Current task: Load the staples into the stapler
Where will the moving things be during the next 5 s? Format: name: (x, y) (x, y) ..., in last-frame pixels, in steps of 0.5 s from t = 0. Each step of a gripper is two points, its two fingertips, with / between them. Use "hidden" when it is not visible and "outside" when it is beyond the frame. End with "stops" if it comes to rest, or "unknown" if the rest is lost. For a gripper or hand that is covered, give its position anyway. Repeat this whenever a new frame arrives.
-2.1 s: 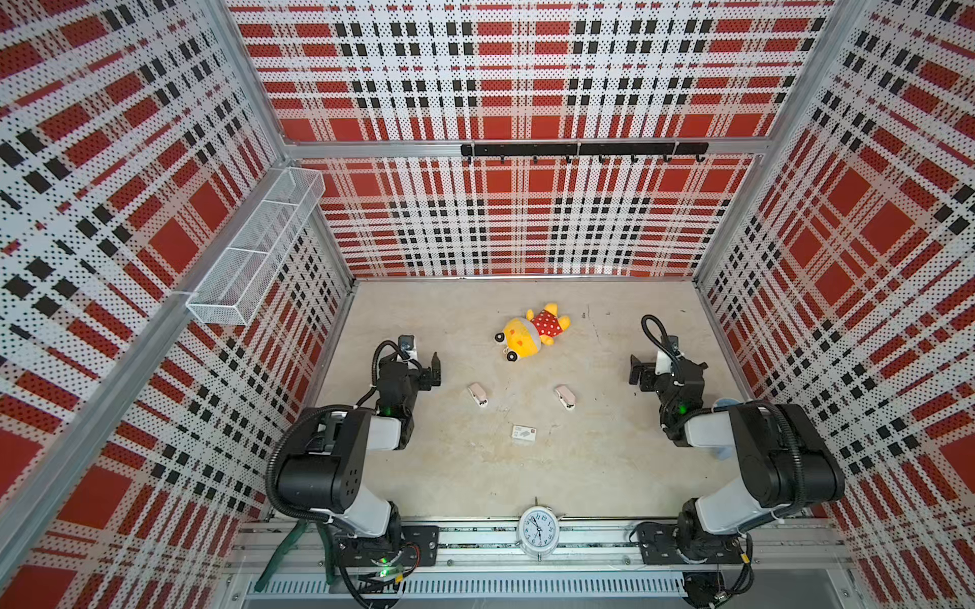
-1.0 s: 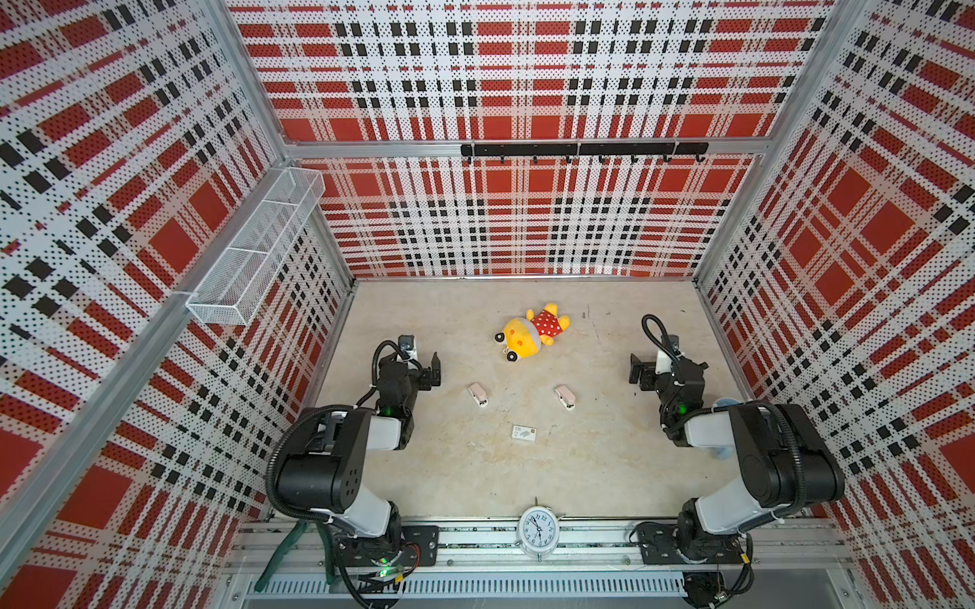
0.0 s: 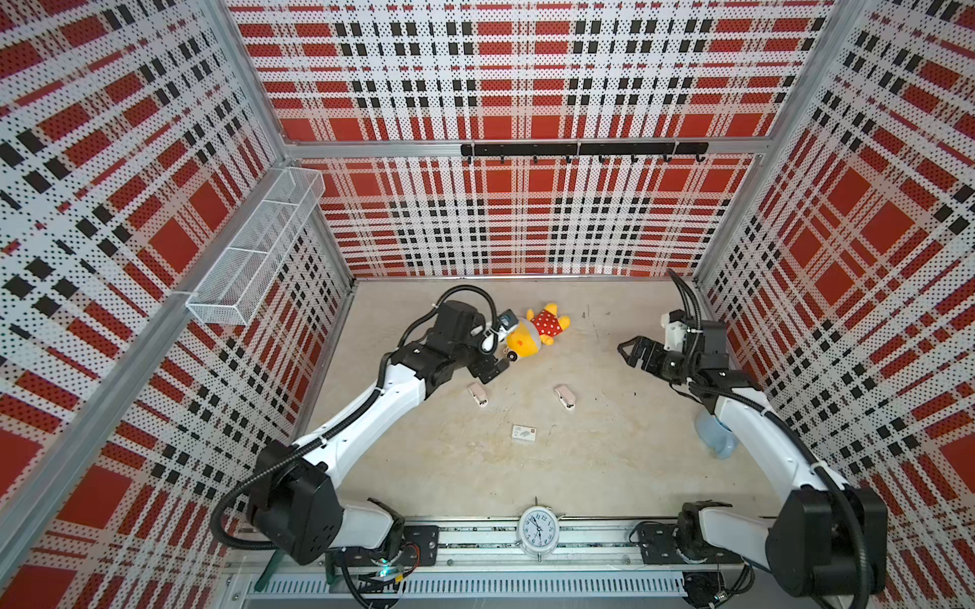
robot's left gripper: (486, 327)/(507, 361) (524, 388)/(525, 427) (521, 405)/(519, 441) (522, 416)/(521, 446) (524, 421)/(523, 444) (528, 428)/(527, 447) (540, 429)/(539, 449) (521, 405)/(522, 429) (525, 420)/(525, 442) (521, 421)/(521, 439) (528, 432)/(527, 445)
robot's right gripper: (619, 348)/(647, 360) (605, 400)/(620, 416) (599, 406)/(611, 423) (596, 408)/(608, 424) (596, 409)/(608, 426) (595, 413)/(607, 431) stops

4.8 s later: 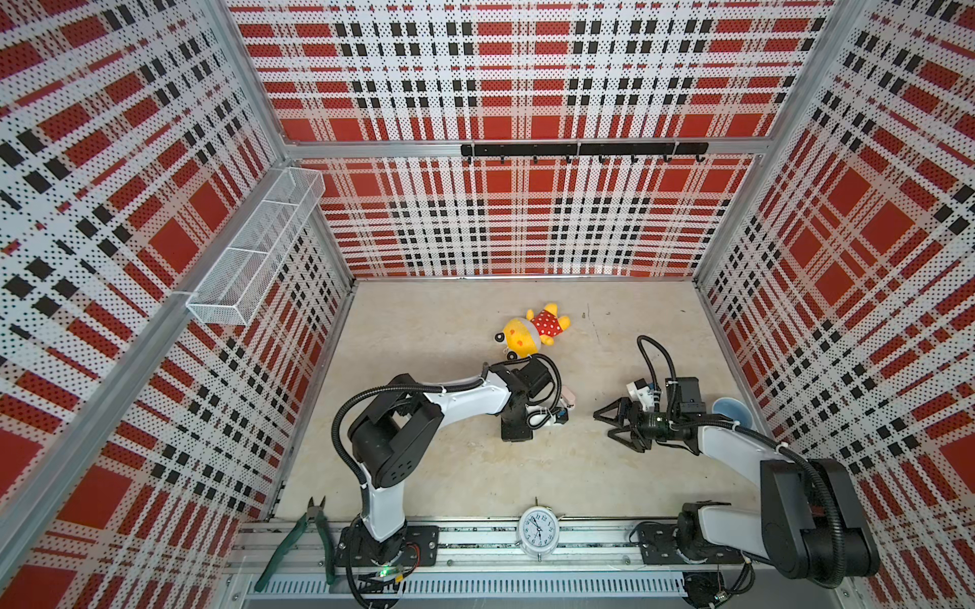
robot's left gripper: (523, 425)/(523, 441) (531, 436)/(531, 449) (544, 439)/(544, 458) (535, 436)/(535, 456) (535, 442)/(535, 458) (537, 442)/(537, 456) (536, 439)/(536, 454) (538, 441)/(538, 456) stops
robot's right gripper: (595, 416)/(607, 434) (594, 417)/(607, 434) (593, 428)/(602, 443) (580, 433)/(588, 447) (571, 432)/(575, 444) (568, 433)/(570, 442) (559, 431)/(564, 442) (557, 434)/(562, 444) stops

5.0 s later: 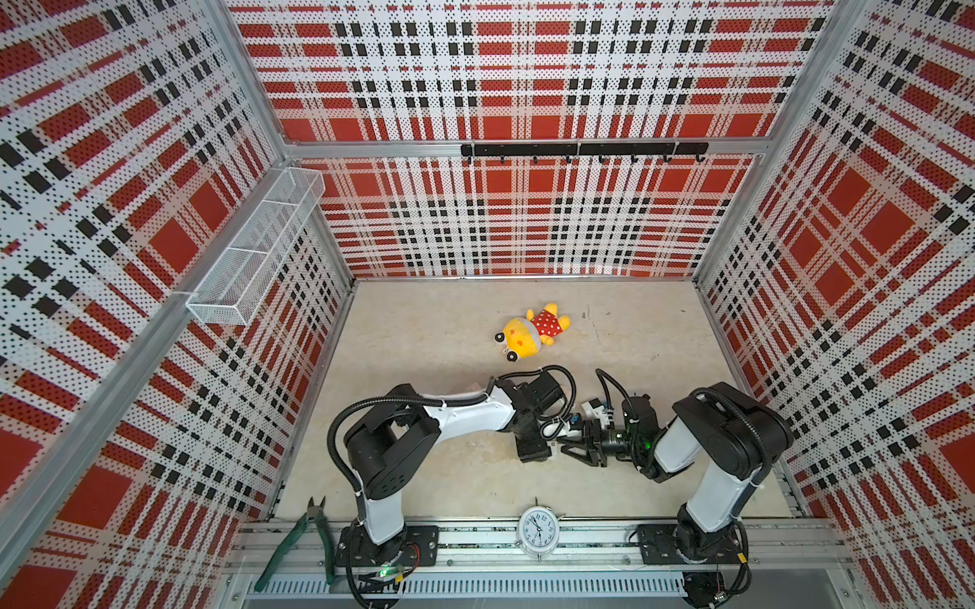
small white staple box: (547, 449) (548, 448) hidden hidden hidden hidden (570, 442) stops
robot's left gripper: (540, 437)/(543, 460) (540, 441)/(542, 456) (548, 442)/(550, 454) (567, 434)/(570, 454) stops
robot's right gripper: (558, 440)/(562, 451) (561, 439)/(567, 449) (578, 436)/(585, 447) (588, 439)/(594, 451) (586, 431)/(591, 442) (583, 429)/(588, 440) (583, 431)/(587, 442) (577, 430)/(582, 440) stops

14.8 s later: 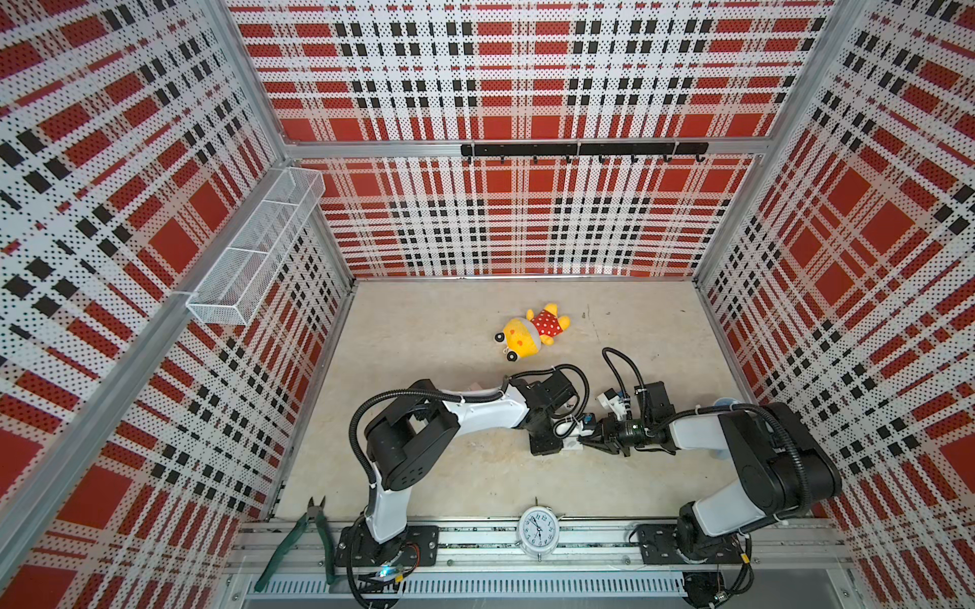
robot's left gripper: (555, 441)/(556, 452) (556, 441)/(557, 452) (556, 441)/(557, 452) (554, 440)/(555, 452) (549, 440)/(550, 452) (544, 439)/(545, 451) (541, 433)/(543, 456) (552, 381)/(556, 410) (567, 385)/(559, 411) (577, 385)/(566, 409) (575, 390)/(568, 404)
robot's right gripper: (579, 440)/(581, 442) (578, 440)/(580, 442) (579, 441)/(579, 441) (582, 442)/(582, 442) (588, 438)/(588, 438) (594, 439)/(595, 439) (595, 433)/(602, 438) (599, 401)/(608, 404) (630, 398)/(642, 404) (641, 405)/(653, 412) (640, 409)/(651, 416)

